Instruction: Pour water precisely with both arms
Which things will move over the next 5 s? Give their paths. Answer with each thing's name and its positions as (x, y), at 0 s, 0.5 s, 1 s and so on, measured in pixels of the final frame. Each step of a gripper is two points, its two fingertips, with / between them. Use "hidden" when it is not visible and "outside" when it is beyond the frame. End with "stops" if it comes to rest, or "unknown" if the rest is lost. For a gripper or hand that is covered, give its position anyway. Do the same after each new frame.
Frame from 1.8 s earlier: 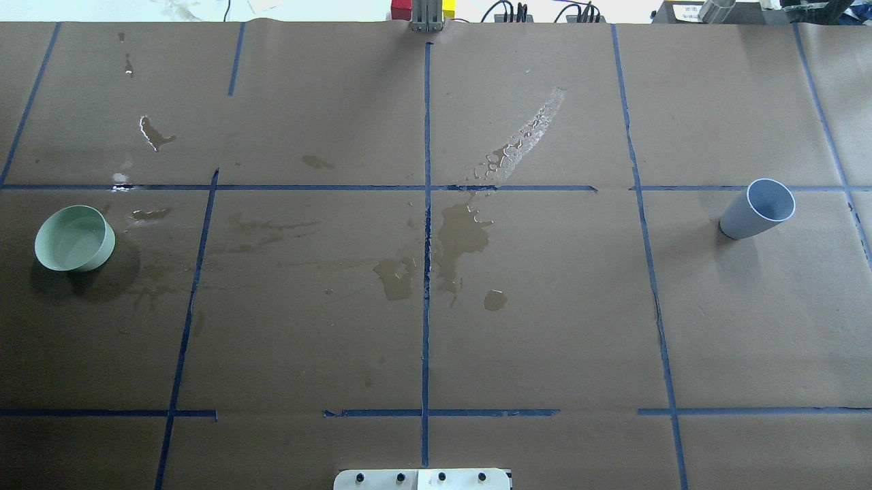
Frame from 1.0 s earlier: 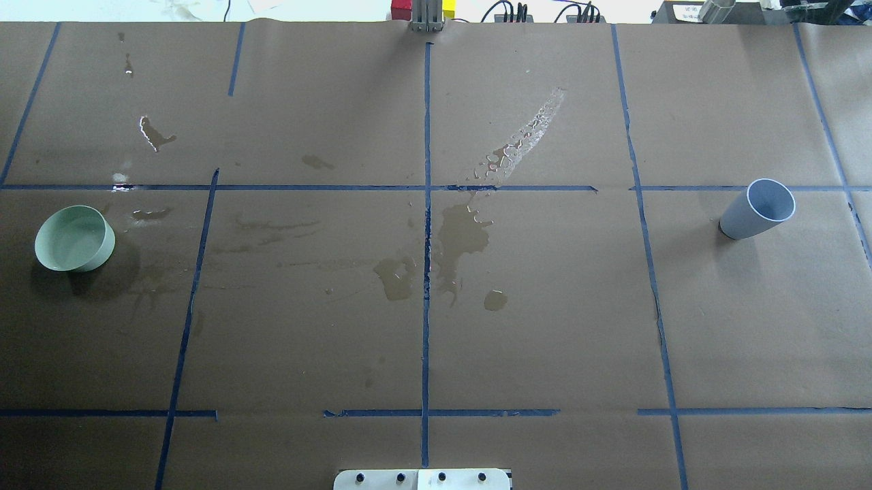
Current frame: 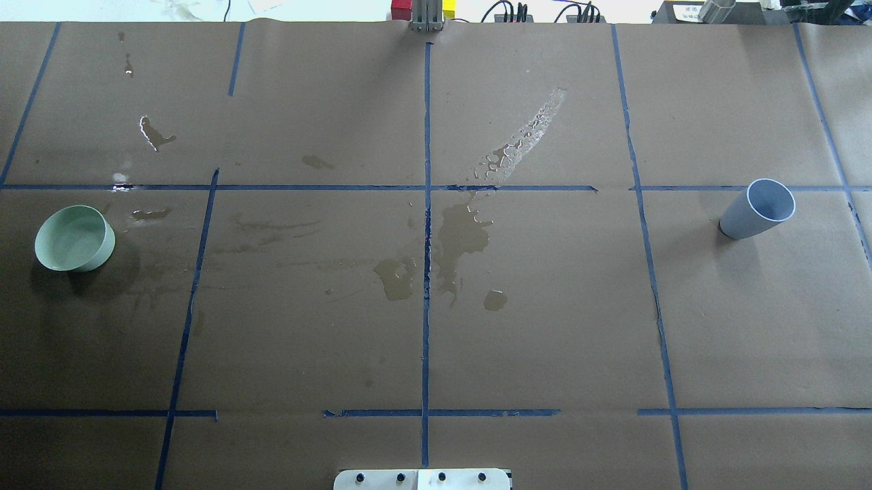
light green bowl: (75, 238) (78, 238) (81, 237) (95, 241) (124, 226) (172, 194) (303, 189) (382, 223) (417, 240) stops
robot's left gripper: outside (14, 229)/(60, 224) (54, 246)/(84, 242) (76, 252)/(77, 252) (92, 240)/(93, 240) (165, 203)/(167, 202) (281, 207)/(283, 206) (364, 240)/(366, 239) (388, 257)/(389, 256) (386, 258)/(401, 253) (349, 245)/(397, 232)

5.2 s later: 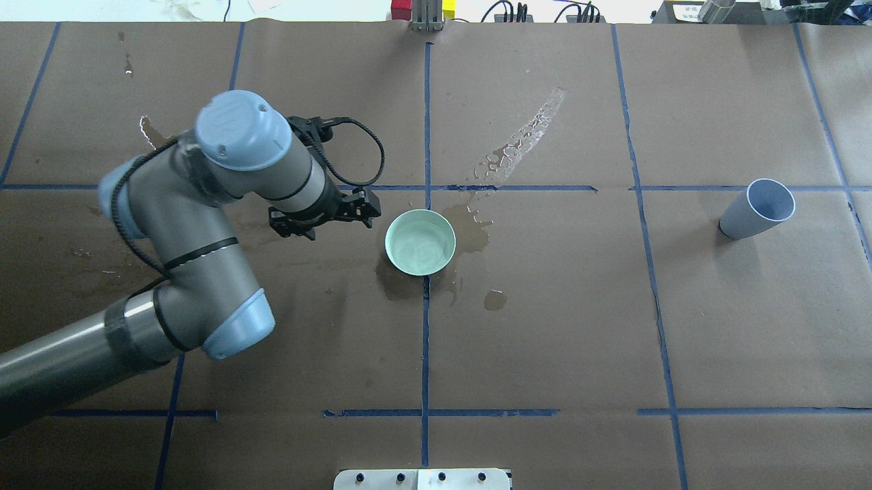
robot's left gripper: (318, 235)/(369, 224) (260, 227)/(315, 221) stops
robot's right gripper: outside outside (857, 231)/outside (797, 248)/(850, 240) (778, 255)/(828, 247) (756, 255)/(806, 248) (736, 245)/(785, 239) (720, 235)/(768, 229) (713, 224)/(762, 218) (724, 212)/(775, 207) (726, 200)/(777, 196)

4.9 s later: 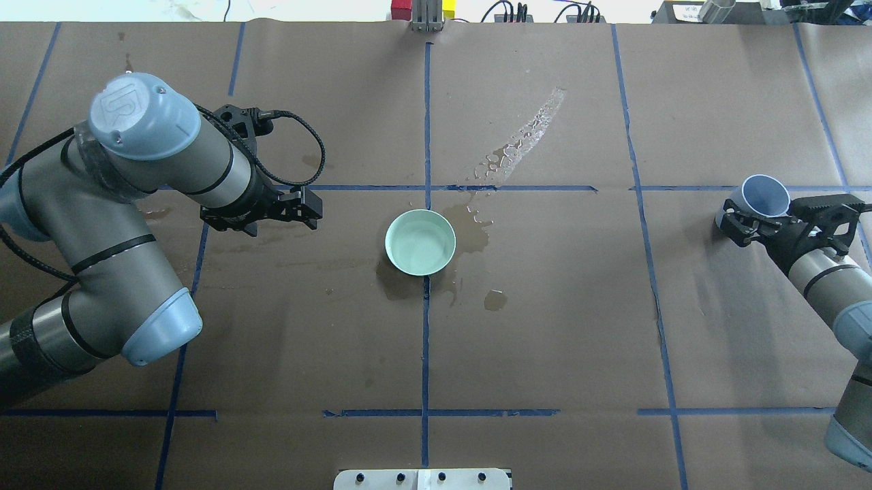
tall blue cup: (753, 204) (752, 203) (756, 196) (755, 187) (751, 178) (694, 164) (608, 149) (527, 166) (506, 176) (491, 185) (488, 189)
robot's right gripper: (727, 203)/(777, 199) (722, 197)/(772, 193) (723, 193)/(773, 190) (728, 183)/(773, 181) (711, 172)/(757, 165) (670, 170)/(715, 153) (586, 160)/(629, 139) (510, 178)/(551, 153) (476, 188)/(509, 158) (476, 194)/(497, 161) (474, 198)/(486, 165)

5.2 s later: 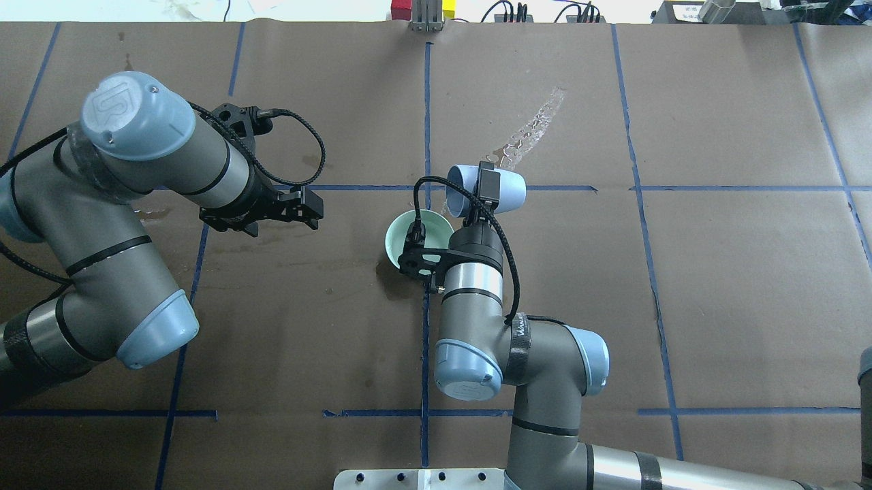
tall blue cup: (486, 191) (482, 193) (480, 193) (480, 193) (479, 194) (478, 196) (477, 197) (477, 197) (474, 197) (468, 194) (456, 184)
robot's right gripper: (475, 199)/(484, 165) (474, 202)/(477, 168) (474, 202)/(475, 169) (474, 201)/(473, 168) (473, 202)/(472, 169) (473, 203)/(471, 171) (472, 204)/(470, 172) (472, 205)/(470, 173) (470, 206)/(469, 173) (460, 200)/(464, 167) (442, 194)/(465, 161)

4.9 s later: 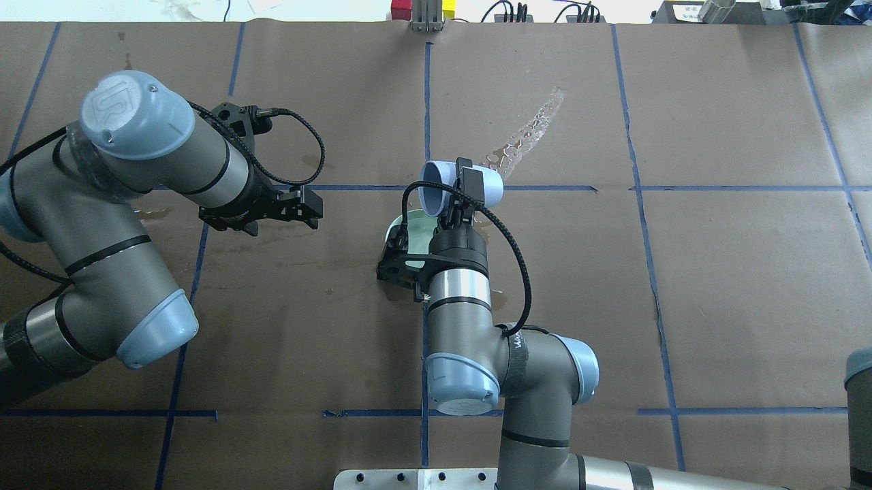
tall blue cup: (461, 188) (447, 176) (512, 167) (577, 159) (634, 158) (698, 180) (754, 200) (763, 206) (772, 211) stops
robot's right gripper: (447, 195)/(463, 162) (434, 187)/(472, 160) (459, 167)/(506, 151) (531, 157)/(579, 146) (621, 173)/(670, 164) (691, 197)/(737, 189) (728, 202)/(774, 196) (735, 207)/(779, 202) (742, 209)/(787, 204) stops

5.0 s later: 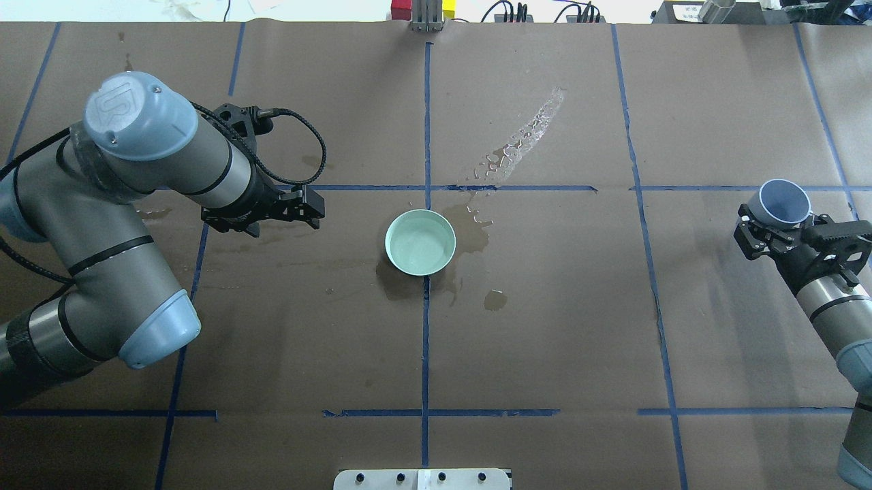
robot's right gripper: (743, 207)/(787, 202) (740, 208)/(789, 203) (740, 209)/(792, 204) (743, 218)/(793, 212) (746, 243)/(794, 235) (802, 273)/(848, 262) (835, 293)/outside outside outside outside outside

